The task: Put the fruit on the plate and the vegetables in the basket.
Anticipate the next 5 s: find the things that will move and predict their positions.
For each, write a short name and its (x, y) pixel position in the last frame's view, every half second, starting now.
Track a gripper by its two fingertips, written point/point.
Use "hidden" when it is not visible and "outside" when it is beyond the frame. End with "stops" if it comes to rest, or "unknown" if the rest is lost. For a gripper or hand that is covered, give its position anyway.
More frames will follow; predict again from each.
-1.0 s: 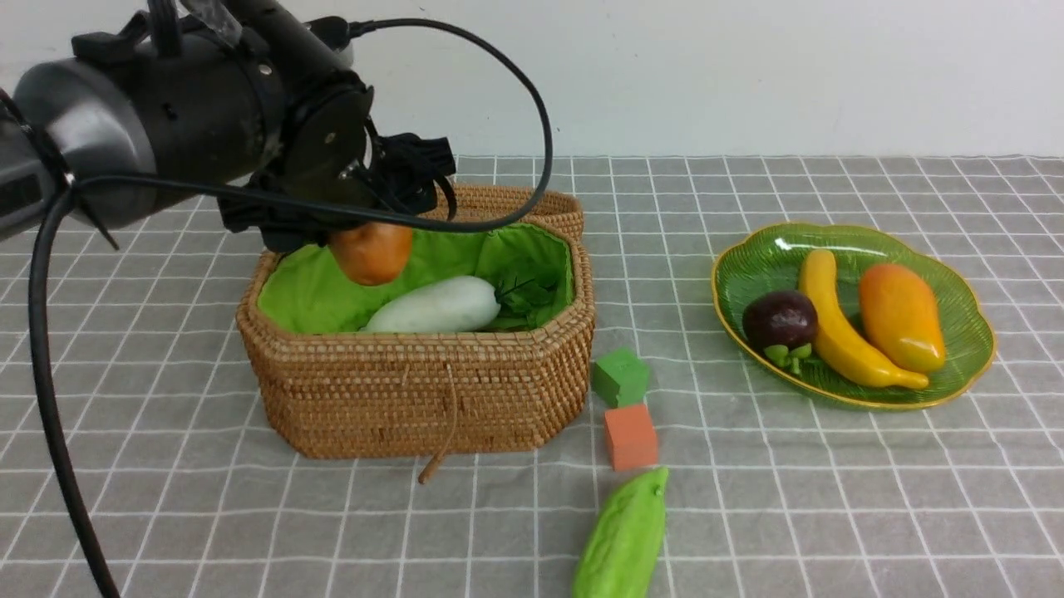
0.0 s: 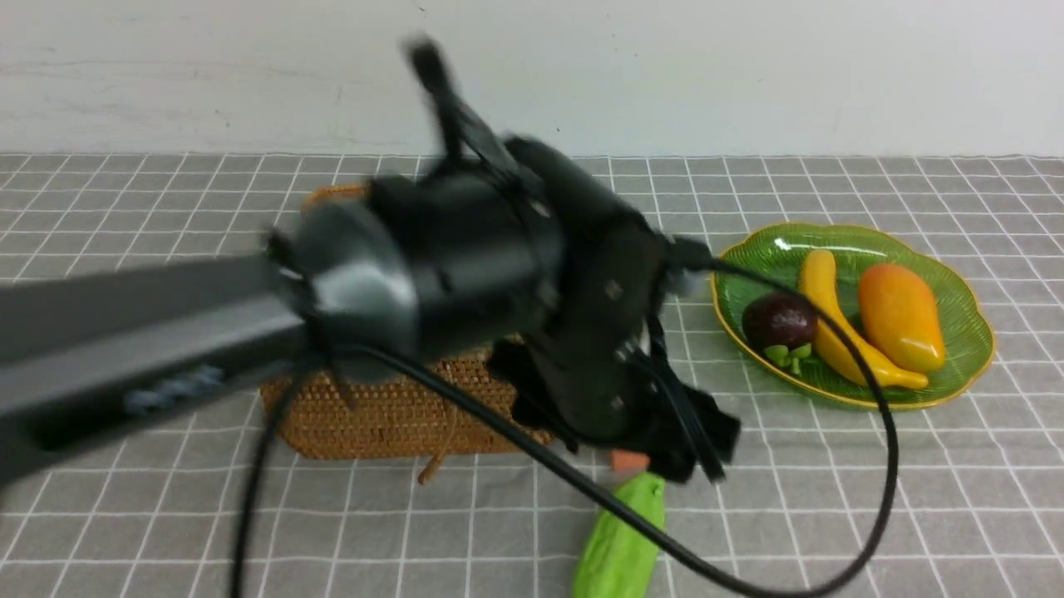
green cucumber: (620, 545) (616, 452) (595, 262) (495, 281) (470, 313) hidden hidden hidden hidden hidden hidden
robot's left gripper: (581, 430)/(665, 460) (586, 524)/(643, 549) (485, 12)/(567, 28) (431, 232)/(488, 244) (415, 236)/(493, 259) outside outside outside outside outside outside

